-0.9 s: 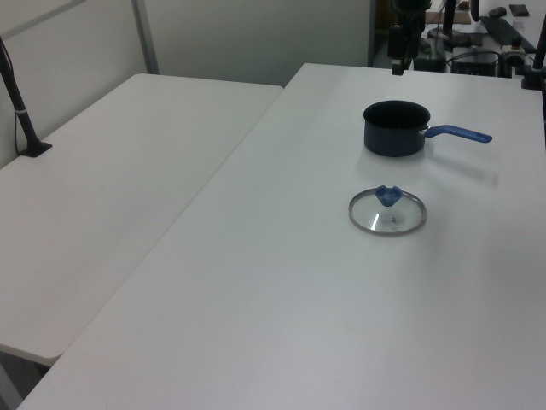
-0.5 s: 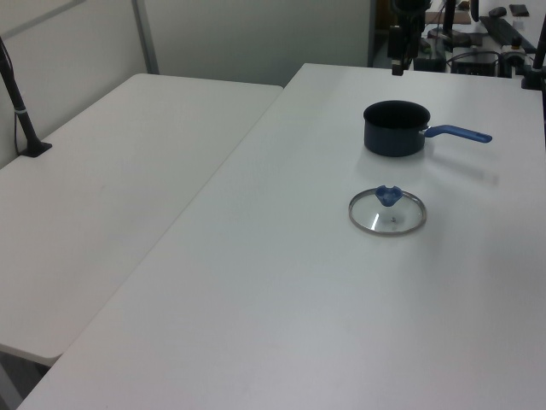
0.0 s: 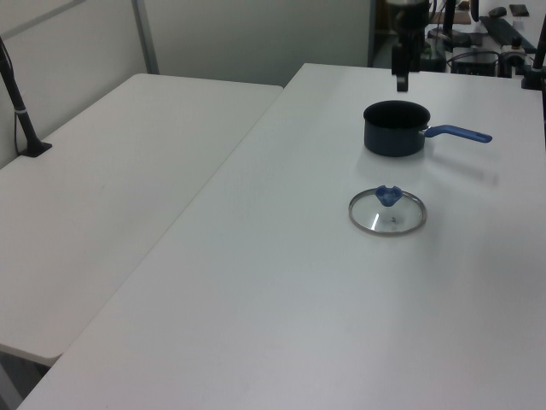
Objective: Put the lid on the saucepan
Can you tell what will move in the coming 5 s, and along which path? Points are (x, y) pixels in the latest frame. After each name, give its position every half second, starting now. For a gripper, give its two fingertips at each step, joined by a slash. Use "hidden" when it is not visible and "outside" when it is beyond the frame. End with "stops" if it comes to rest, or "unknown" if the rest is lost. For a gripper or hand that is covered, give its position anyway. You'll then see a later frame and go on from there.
glass lid with blue knob: (387, 210) (387, 210) (387, 210) (387, 210) (387, 212) (382, 193) (379, 141) (389, 105) (393, 111) stops
gripper: (414, 74)/(403, 92) (408, 132)/(402, 153) (400, 162)/(398, 185) (392, 172)/(390, 195) (389, 191)/(388, 208) (388, 187)/(387, 202) (382, 113)/(376, 125) (397, 89)/(392, 99) (398, 93)/(393, 104) (400, 93)/(394, 104) (403, 87)/(395, 103)

